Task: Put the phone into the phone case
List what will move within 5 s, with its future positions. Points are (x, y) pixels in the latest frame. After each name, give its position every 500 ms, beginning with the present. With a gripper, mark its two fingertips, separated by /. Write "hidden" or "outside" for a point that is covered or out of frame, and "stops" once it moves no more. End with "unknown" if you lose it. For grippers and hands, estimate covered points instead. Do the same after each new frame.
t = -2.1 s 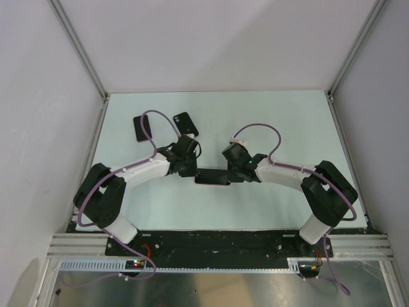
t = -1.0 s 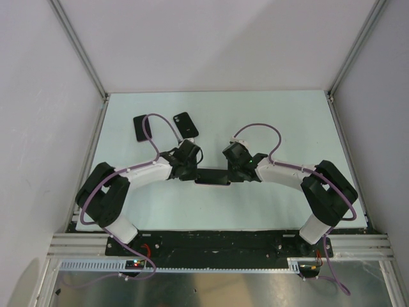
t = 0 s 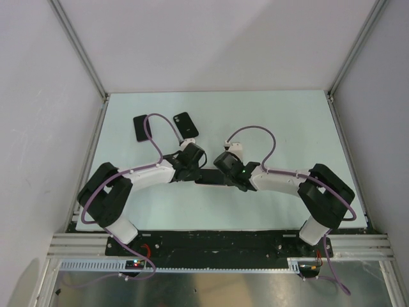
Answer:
robot's left gripper: (196, 178)/(196, 178) (202, 177)/(202, 177) (202, 178)/(202, 178) (198, 191)/(198, 191) (202, 185)/(202, 185) (196, 173)/(196, 173) (192, 183)/(195, 183) (199, 186)/(201, 185) (201, 188)/(202, 188) stops
robot's right gripper: (229, 181)/(229, 181) (204, 186)/(204, 186) (228, 179)/(230, 179) (224, 164)/(227, 163) (224, 168)/(226, 167) (222, 188)/(225, 188) (219, 189)/(225, 189) (218, 187)/(220, 187) stops

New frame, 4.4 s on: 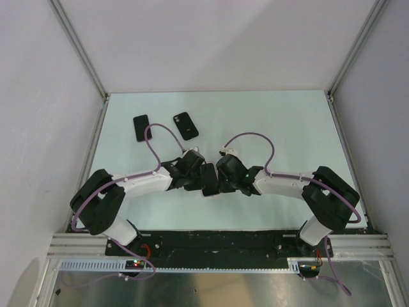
phone in pink case: (209, 180) (209, 180) (209, 180) (209, 180) (209, 180) (209, 180) (209, 180) (208, 180) (207, 179) (230, 171) (243, 168)
robot's left gripper: (202, 187)/(203, 187) (202, 187)/(203, 187) (203, 188)/(203, 188) (203, 187)/(203, 187) (203, 187)/(203, 187) (207, 186)/(207, 186) (195, 179)/(201, 178) (180, 175)/(189, 172) (176, 176)/(185, 173) (178, 171)/(187, 168) (175, 154)/(185, 148)
robot's right gripper: (218, 189)/(220, 188) (217, 190)/(220, 190) (219, 190)/(219, 190) (219, 191)/(220, 191) (211, 188)/(211, 188) (212, 189)/(213, 189) (215, 191)/(233, 189) (199, 187)/(218, 181) (198, 185)/(215, 179) (226, 174)/(242, 173) (237, 172)/(258, 172)

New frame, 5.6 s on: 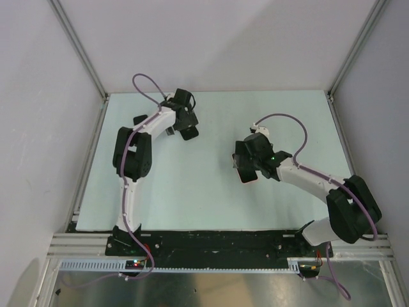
black phone case: (186, 126) (186, 126) (186, 126) (186, 126) (186, 126) (186, 126) (185, 127) (185, 127) (185, 127) (187, 134) (193, 155)
robot's left gripper: (174, 133)/(192, 126) (179, 134)/(196, 129) (181, 135)/(197, 131) (183, 139)/(197, 135) (183, 147)/(194, 144) (181, 153)/(196, 147) (179, 135)/(196, 127) (178, 136)/(195, 128) (179, 137)/(193, 131) (179, 143)/(193, 137) (188, 165)/(203, 161)

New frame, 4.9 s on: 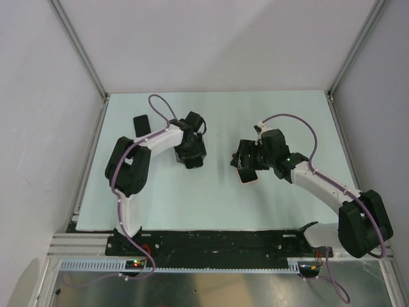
black phone case: (192, 153) (201, 167) (208, 168) (213, 170) (211, 166) (204, 169) stops
black phone with purple edge: (142, 128) (142, 128) (142, 128) (142, 128) (142, 128) (142, 128) (142, 128) (142, 128) (142, 128) (142, 128) (148, 139)
robot's left gripper: (186, 162)/(202, 159) (193, 178)/(208, 174) (201, 178)/(215, 174) (200, 181)/(216, 176) (169, 168)/(187, 159) (141, 160)/(158, 147) (136, 130)/(154, 121) (132, 136)/(150, 128) (134, 140)/(152, 132) (137, 138)/(151, 133) (140, 148)/(154, 142)
robot's right gripper: (232, 163)/(249, 164) (226, 162)/(240, 166) (206, 159)/(219, 164) (212, 163)/(213, 163) (215, 152)/(216, 152) (196, 170)/(208, 164) (202, 166)/(220, 162) (219, 163)/(236, 162) stops

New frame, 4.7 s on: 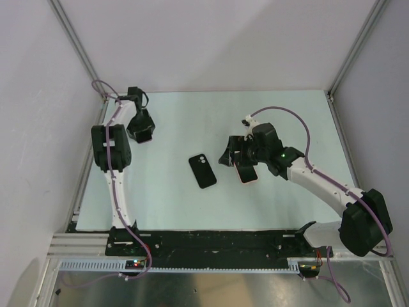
black phone with purple edge: (142, 129) (153, 149) (167, 165) (178, 169) (183, 171) (183, 171) (181, 170) (183, 169) (198, 163) (205, 163) (203, 167)
robot's left gripper: (137, 140)/(150, 134) (149, 159)/(163, 154) (163, 177)/(177, 170) (177, 180)/(191, 173) (180, 183)/(193, 175) (179, 183)/(192, 175) (178, 183)/(191, 175) (178, 175)/(194, 166) (174, 160)/(190, 152) (178, 168)/(189, 161) (182, 171)/(187, 169)
robot's right gripper: (220, 161)/(236, 160) (218, 162)/(234, 162) (213, 167)/(228, 167) (195, 179)/(207, 179) (191, 179)/(198, 179) (189, 179)/(194, 179) (187, 181)/(189, 181) (189, 180)/(189, 180) (209, 166)/(209, 166) (213, 177)/(213, 177) (210, 179)/(210, 179)

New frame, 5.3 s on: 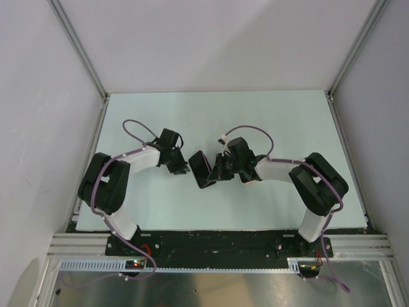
robot's left gripper: (186, 172)/(189, 171) (189, 171)/(191, 169) (188, 167)/(191, 166) (188, 163)/(191, 162) (185, 162)/(186, 161) (190, 167)/(190, 167) (190, 166)/(191, 166) (193, 164)/(194, 164) stops
robot's right gripper: (208, 180)/(208, 180) (208, 180)/(209, 180) (210, 182)/(210, 182) (211, 185)/(211, 185) (209, 186)/(209, 186) (209, 187)/(209, 187) (208, 188)/(208, 188) (207, 189)/(214, 190) (216, 185)/(225, 186) (211, 168)/(224, 168) (208, 162)/(219, 163)

